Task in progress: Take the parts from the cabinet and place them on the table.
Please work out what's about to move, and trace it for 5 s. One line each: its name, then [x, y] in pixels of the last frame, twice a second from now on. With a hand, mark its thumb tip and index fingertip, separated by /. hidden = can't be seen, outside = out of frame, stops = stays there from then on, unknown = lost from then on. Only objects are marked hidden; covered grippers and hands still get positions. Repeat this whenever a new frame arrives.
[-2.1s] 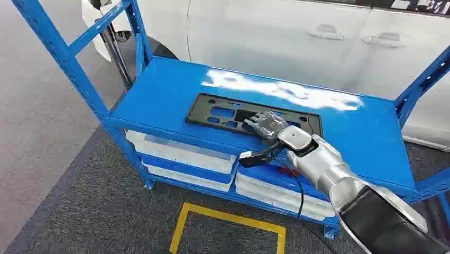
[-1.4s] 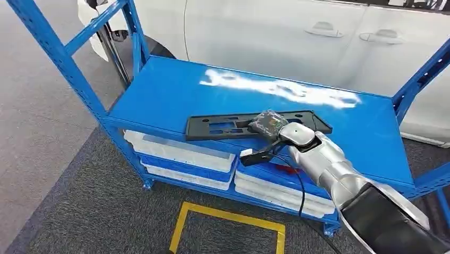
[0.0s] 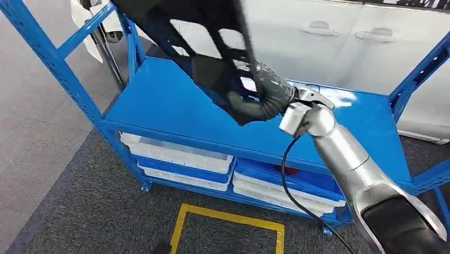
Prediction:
black plastic bracket with cutouts: [200, 46] [231, 98] [235, 98] [240, 97] [245, 99] [251, 104] [257, 108] [263, 113] [267, 116] [265, 121] [265, 122]
gloved robot hand: [231, 96]/[239, 66] [247, 156]/[260, 127] [249, 153]/[262, 128] [250, 151]/[263, 129] [253, 150]/[266, 130] [256, 150]/[269, 132] [259, 154]/[273, 136] [262, 160]/[276, 142] [265, 163]/[279, 146] [264, 167]/[278, 150] [264, 168]/[278, 151]

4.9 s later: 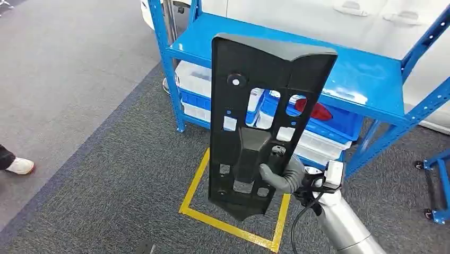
black plastic bracket with cutouts: [264, 121] [272, 127] [279, 139] [285, 143] [290, 140] [289, 141] [289, 145] stops
gloved robot hand: [263, 168]/[277, 150] [269, 173]/[284, 156] [275, 186]/[291, 168] [281, 189]/[297, 171] [286, 185]/[301, 168] [286, 186]/[302, 170] [287, 190]/[302, 173] [284, 188]/[300, 171] [283, 189]/[298, 173] stops

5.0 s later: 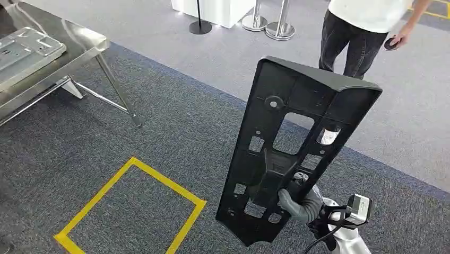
black plastic bracket with cutouts: [288, 146] [290, 149] [291, 149] [293, 150] [294, 149] [294, 138] [292, 134] [291, 135] [290, 134] [284, 138] [288, 148]
gloved robot hand: [283, 192]/[299, 176] [284, 196]/[300, 180] [284, 196]/[301, 180] [286, 197]/[302, 181] [287, 195]/[304, 179] [288, 184]/[305, 168] [286, 181]/[303, 165] [285, 181]/[302, 166] [284, 181]/[301, 166] [279, 185]/[296, 169] [282, 194]/[299, 179]

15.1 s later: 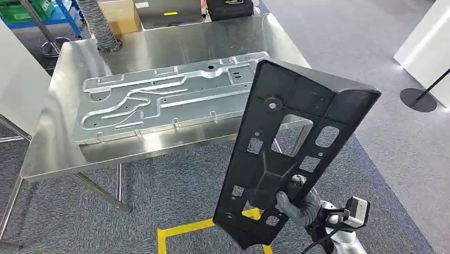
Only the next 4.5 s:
black plastic bracket with cutouts: [285, 147] [285, 147] [285, 147] [286, 148] [286, 150] [286, 150] [286, 150] [286, 150] [286, 147] [283, 96]
gloved robot hand: [281, 194]/[297, 178] [280, 194]/[297, 178] [280, 194]/[297, 178] [281, 195]/[297, 179] [281, 197]/[297, 181] [280, 197]/[297, 181] [280, 197]/[297, 181] [280, 198]/[297, 182] [281, 194]/[298, 177] [279, 136]/[296, 120]

